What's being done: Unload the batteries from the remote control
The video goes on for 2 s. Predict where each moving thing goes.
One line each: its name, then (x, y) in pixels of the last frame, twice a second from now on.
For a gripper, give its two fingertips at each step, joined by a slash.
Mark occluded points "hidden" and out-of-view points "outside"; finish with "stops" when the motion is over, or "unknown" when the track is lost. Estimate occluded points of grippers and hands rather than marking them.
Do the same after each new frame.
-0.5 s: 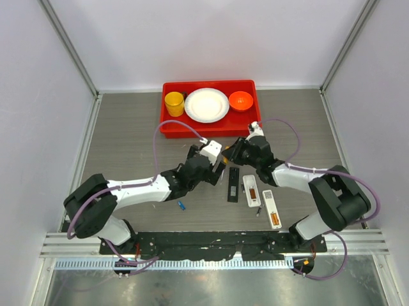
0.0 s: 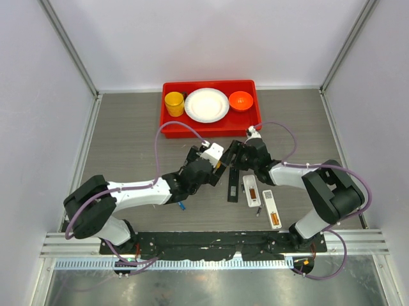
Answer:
robot's left gripper: (198, 157)/(217, 169) (199, 158)/(219, 170) (199, 160)/(218, 169) (187, 156)/(209, 161) (156, 148)/(181, 148)
robot's right gripper: (219, 159)/(232, 162) (220, 154)/(236, 157) (232, 151)/(251, 154) (247, 152)/(267, 155) (260, 153)/(282, 158)

